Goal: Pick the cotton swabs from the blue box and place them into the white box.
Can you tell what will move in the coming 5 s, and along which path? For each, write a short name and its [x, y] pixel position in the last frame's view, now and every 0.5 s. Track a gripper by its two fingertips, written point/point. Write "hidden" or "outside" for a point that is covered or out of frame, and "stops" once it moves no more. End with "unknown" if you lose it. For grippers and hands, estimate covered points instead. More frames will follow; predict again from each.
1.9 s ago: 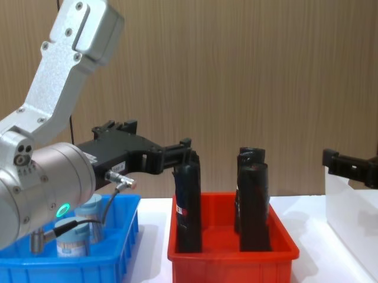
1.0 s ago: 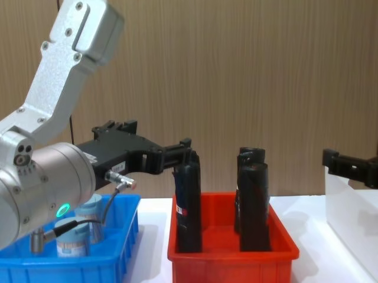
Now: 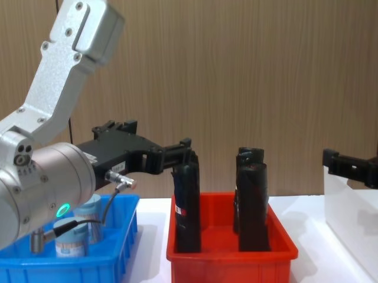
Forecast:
clear swab jar with blue lid: [72, 243] [72, 243] [72, 243] [72, 243] [72, 243] [72, 243] [72, 243] [72, 243] [73, 232] [74, 218] [76, 203]
left gripper: [187, 147]/[133, 127] [182, 153]/[128, 134] [163, 164]/[110, 147] [125, 183]/[74, 169] [103, 200]/[52, 190] [87, 210]/[40, 205] [87, 212]/[40, 206] [95, 218]/[55, 214] [96, 209]/[62, 205] [95, 197]/[66, 193] [94, 184]/[71, 180]

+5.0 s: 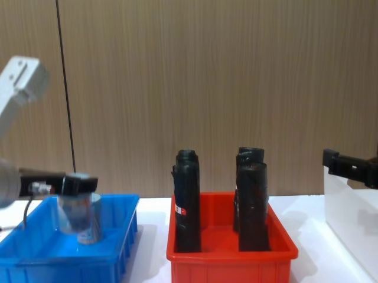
clear swab jar with blue lid: [76, 203] [118, 171] [160, 138] [197, 111] [214, 103] [225, 99] stops
left gripper: [94, 184]/[71, 180] [135, 147]/[114, 144] [176, 109]/[158, 108] [212, 78]/[196, 78] [229, 69]/[213, 70] [239, 64]/[224, 65] [242, 63]/[226, 64] stops
right gripper: [327, 157]/[377, 146] [327, 157]/[377, 146] [327, 157]/[377, 146] [326, 158]/[377, 146] [323, 159]/[376, 147] [310, 157]/[364, 142] [283, 152]/[334, 130] [259, 138]/[308, 115] [236, 130]/[284, 109] [218, 127]/[264, 107] [208, 123]/[254, 105]

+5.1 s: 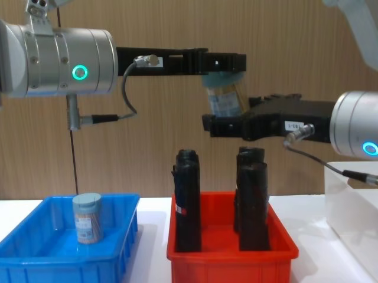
clear swab jar with blue lid: [227, 98] [224, 97] [223, 96] [224, 96] [248, 108] [299, 126] [370, 134] hidden hidden hidden hidden
left gripper: [243, 62]/[227, 64] [243, 62]/[227, 63] [244, 62]/[225, 63] [247, 62]/[219, 64] stops
right gripper: [206, 123]/[252, 104] [208, 115]/[237, 103] [208, 112]/[232, 101] [208, 112]/[233, 102] [233, 124]/[258, 114] [284, 143]/[309, 133] [356, 150]/[377, 141] outside outside outside outside

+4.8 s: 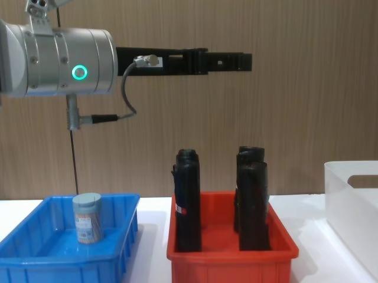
left gripper: [248, 62]/[216, 64] [248, 62]/[216, 64] [247, 65]/[213, 66] [239, 81]/[199, 78] [219, 113]/[172, 102] [201, 135]/[150, 118] [188, 146]/[134, 127] stops
right gripper: outside outside outside outside outside [345, 166]/[377, 155] [327, 158]/[377, 147] [321, 159]/[373, 148] [298, 166]/[348, 156] [269, 169]/[313, 158] [250, 167]/[288, 158]

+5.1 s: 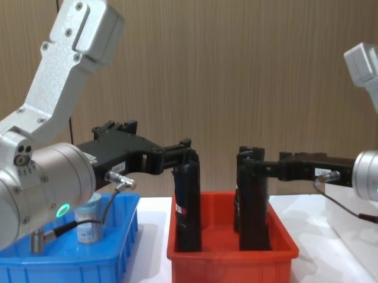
black garbage bag roll: [253, 210] [253, 210] [253, 210] [253, 210] [253, 210] [254, 196] [265, 154] [301, 117] hidden hidden hidden
right gripper: [246, 167]/[283, 158] [239, 167]/[271, 160] [237, 170]/[266, 163] [235, 173]/[262, 166] [236, 174]/[251, 168] [239, 158]/[249, 153] [251, 115]/[262, 110] [286, 76]/[297, 73] outside outside outside

